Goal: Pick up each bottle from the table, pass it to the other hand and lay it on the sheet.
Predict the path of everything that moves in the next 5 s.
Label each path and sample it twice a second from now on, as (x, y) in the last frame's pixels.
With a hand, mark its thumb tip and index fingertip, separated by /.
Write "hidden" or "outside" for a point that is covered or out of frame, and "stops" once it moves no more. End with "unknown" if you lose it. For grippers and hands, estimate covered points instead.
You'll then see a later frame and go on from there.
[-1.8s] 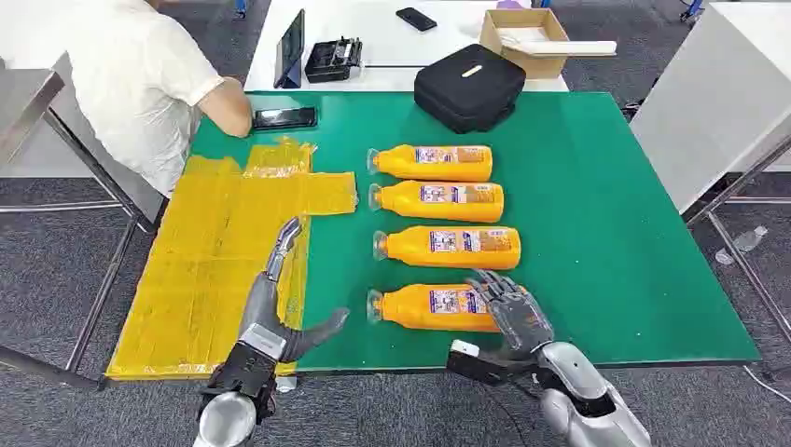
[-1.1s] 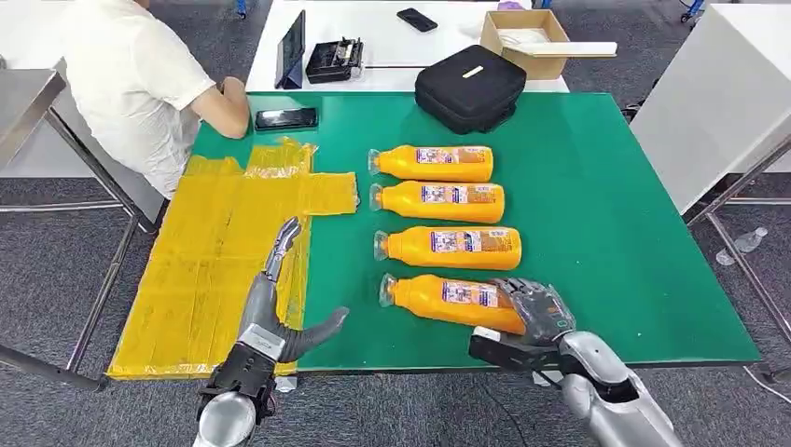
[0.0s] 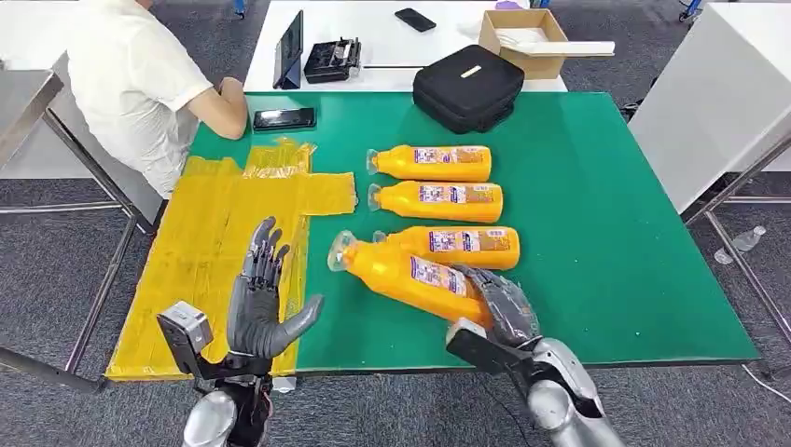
orange detergent bottle: (415, 282) (379, 277) (343, 273) (329, 275) (330, 281) (331, 287) (333, 289) (330, 285) (302, 267) (257, 254) (232, 275)
left robot hand: (321, 298)/(273, 219) (340, 309)/(291, 232) (359, 320)/(308, 246) (361, 320)/(314, 249) (350, 312)/(312, 243) (339, 303)/(310, 238) (343, 301)/(308, 241) (352, 300)/(306, 243) (336, 287)/(301, 226) (305, 279)/(307, 219) (281, 305)/(292, 265)
right robot hand: (455, 328)/(455, 267) (419, 332)/(420, 263) (384, 335)/(386, 258) (368, 338)/(371, 261) (365, 341)/(369, 268) (362, 344)/(368, 275) (367, 347)/(376, 271) (385, 342)/(401, 259) (431, 304)/(462, 237) (445, 277)/(491, 210) (430, 272)/(476, 202)
human hand (person's right) on the left: (220, 85)/(227, 80) (241, 57)/(252, 55) (262, 29)/(276, 30) (271, 17)/(285, 20) (271, 16)/(285, 20) (271, 15)/(285, 20) (252, 39)/(264, 46) (228, 73)/(237, 81) (230, 76)/(243, 81) stops

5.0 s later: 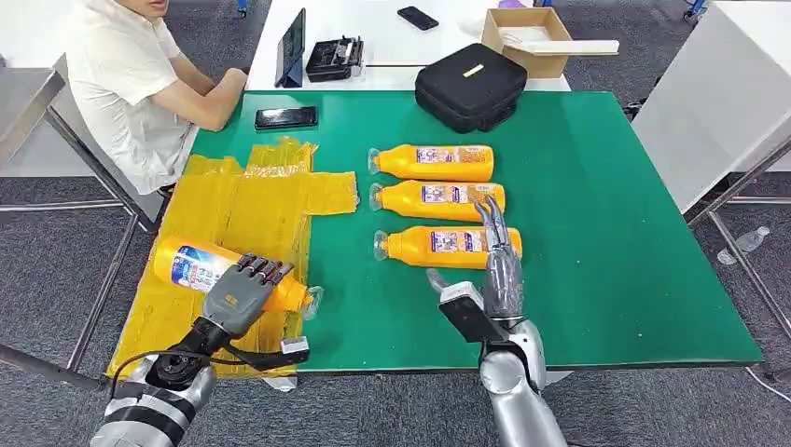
orange detergent bottle: (232, 275) (226, 284) (221, 283) (222, 283) (220, 289) (220, 289) (220, 289) (220, 289) (220, 289) (222, 280) (234, 236)
orange detergent bottle: (449, 247) (449, 247) (449, 247) (449, 247) (449, 247) (455, 254) (462, 260) (467, 265) (465, 263) (464, 261) (465, 257)
left robot hand: (281, 305)/(292, 265) (265, 312)/(281, 267) (271, 293)/(274, 247) (273, 291)/(274, 245) (319, 274)/(323, 207) (334, 284)/(319, 210) (350, 294)/(316, 213) (361, 302)/(313, 215) (355, 301)/(307, 216) stops
right robot hand: (430, 272)/(476, 202) (428, 275)/(473, 209) (421, 279)/(466, 214) (419, 280)/(462, 215) (421, 289)/(465, 223) (419, 284)/(463, 222) (417, 279)/(460, 220) (416, 276)/(459, 220) (418, 281)/(459, 228) (423, 283)/(462, 235) (445, 278)/(481, 235)
human hand (person's right) on the left: (232, 72)/(245, 77) (231, 74)/(243, 78) (232, 79)/(245, 84) (234, 80)/(246, 85) (230, 75)/(242, 79) (293, 137)/(301, 147) (356, 199)/(360, 216) (403, 246)/(403, 268) (386, 236)/(386, 258) (366, 221)/(367, 244) (337, 192)/(340, 214)

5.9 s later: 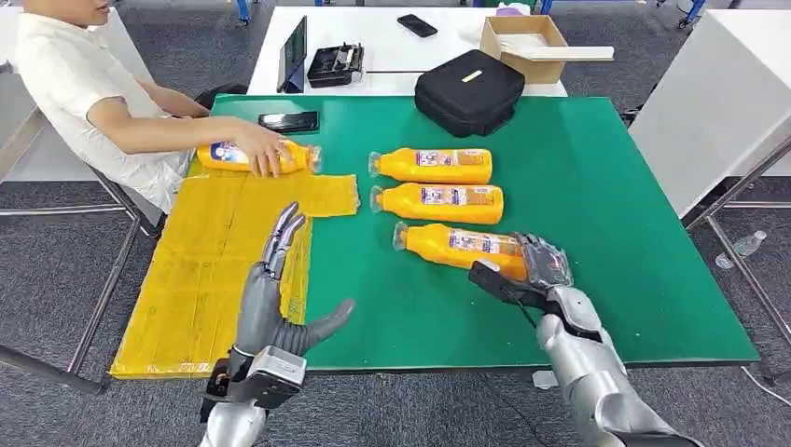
orange detergent bottle: (468, 249) (440, 245) (408, 240) (357, 256) (337, 271) (332, 275) (321, 270) (301, 263) (283, 258) (275, 275) (262, 288)
left robot hand: (353, 303)/(304, 216) (348, 305)/(307, 227) (348, 309)/(315, 239) (360, 315)/(319, 245) (355, 305)/(316, 223) (354, 297)/(326, 218) (348, 293)/(327, 222) (335, 287)/(317, 221) (323, 283)/(308, 221) (313, 301)/(308, 244) (298, 317)/(308, 266)
right robot hand: (483, 268)/(514, 235) (460, 281)/(486, 235) (432, 290)/(454, 232) (386, 307)/(403, 245) (360, 322)/(375, 259) (350, 327)/(364, 264) (360, 325)/(378, 261) (378, 322)/(403, 255) (401, 313)/(434, 247) (431, 295)/(462, 239) (439, 288)/(464, 234)
human hand (person's right) on the left: (285, 140)/(292, 162) (223, 103)/(231, 110) (173, 74)/(182, 69) outside outside outside outside outside outside outside outside

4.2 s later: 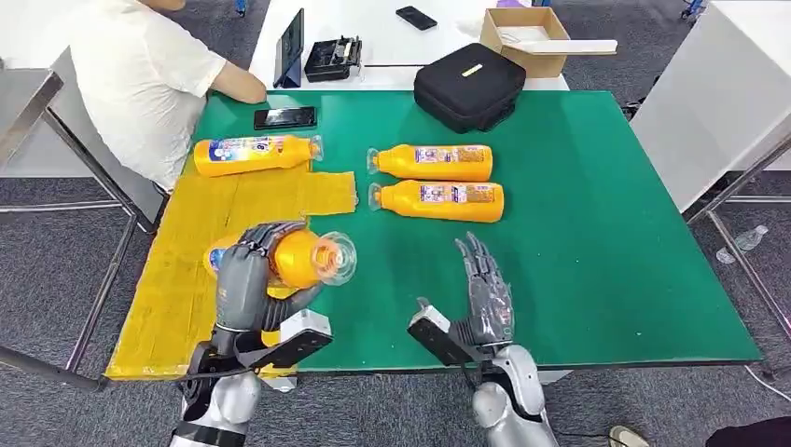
orange detergent bottle: (279, 259) (272, 285) (256, 290) (256, 289) (256, 286) stops
orange detergent bottle: (439, 200) (439, 200) (439, 200) (439, 200) (439, 200) (439, 200) (439, 200) (439, 200) (445, 216) (461, 257) (472, 282)
left robot hand: (321, 284)/(305, 223) (308, 312)/(310, 257) (292, 320)/(307, 273) (296, 306)/(307, 254) (295, 303)/(304, 250) (303, 307)/(308, 254) (323, 310)/(313, 248) (346, 312)/(317, 238) (351, 309)/(305, 229) (328, 296)/(268, 222) (316, 288)/(245, 217)
right robot hand: (420, 300)/(457, 241) (439, 291)/(465, 237) (439, 286)/(463, 232) (438, 287)/(461, 235) (438, 288)/(459, 237) (439, 290)/(460, 238) (452, 291)/(478, 240) (467, 292)/(500, 242) (479, 293)/(515, 244) stops
human hand (person's right) on the left: outside outside outside outside outside outside outside outside (402, 178)/(398, 194) (412, 231)/(409, 249) (396, 255)/(398, 276)

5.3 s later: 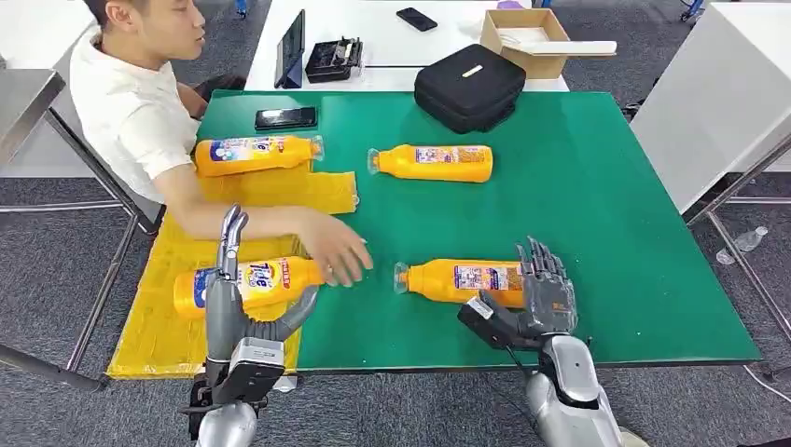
orange detergent bottle: (252, 284) (247, 254) (230, 195) (229, 180) stops
left robot hand: (316, 288)/(245, 216) (313, 286)/(243, 215) (316, 290)/(245, 215) (316, 289)/(246, 215) (313, 291)/(245, 217) (316, 294)/(249, 218) (319, 296)/(254, 218) (323, 297)/(258, 218) (326, 299)/(263, 219) stops
right robot hand: (482, 293)/(519, 246) (476, 294)/(507, 245) (473, 274)/(497, 227) (459, 274)/(502, 211) (457, 279)/(497, 216) (471, 291)/(508, 235) (486, 295)/(523, 246) (491, 292)/(532, 247) (486, 295)/(527, 254) (483, 296)/(522, 256) (478, 298)/(520, 254)
human hand (person's right) on the left: (363, 243)/(371, 267) (307, 245)/(309, 265) (284, 180)/(287, 196) (280, 155)/(286, 182) (214, 101)/(225, 110) (208, 95)/(218, 106) (216, 100)/(225, 116) (218, 102)/(227, 117) (220, 102)/(229, 117) (211, 104)/(221, 114) (189, 130)/(200, 136)

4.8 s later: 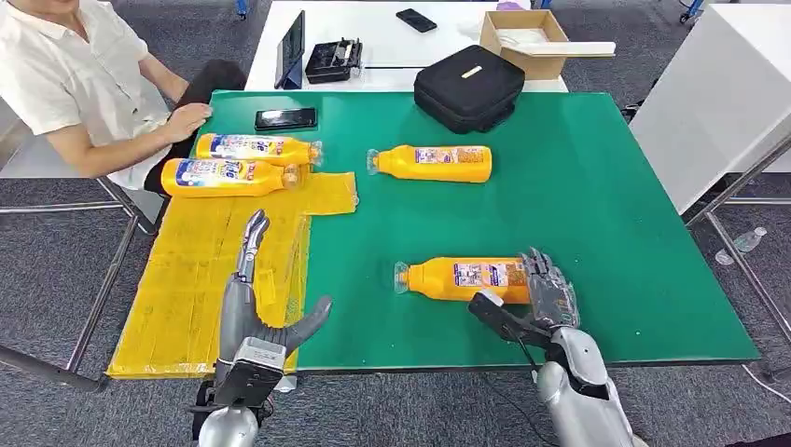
orange detergent bottle: (475, 279) (475, 279) (472, 273) (470, 270) (468, 269) (476, 258) (481, 256) (477, 247) (441, 248) (397, 246) (372, 248)
left robot hand: (329, 299)/(267, 219) (328, 298)/(265, 219) (328, 296)/(266, 219) (326, 295)/(263, 217) (326, 294)/(262, 217) (328, 295)/(263, 219) (332, 298)/(271, 219) (334, 297)/(279, 225) (337, 298)/(294, 242) (342, 300)/(303, 244) (345, 301)/(308, 243)
right robot hand: (481, 298)/(520, 256) (475, 298)/(520, 252) (467, 288)/(514, 238) (463, 284)/(511, 233) (457, 285)/(497, 236) (468, 279)/(506, 241) (480, 277)/(514, 241) (494, 279)/(511, 242) (466, 290)/(474, 242) (428, 289)/(430, 237) (404, 290)/(406, 236)
human hand (person's right) on the left: (200, 106)/(211, 111) (173, 165)/(183, 174) (176, 156)/(187, 164) stops

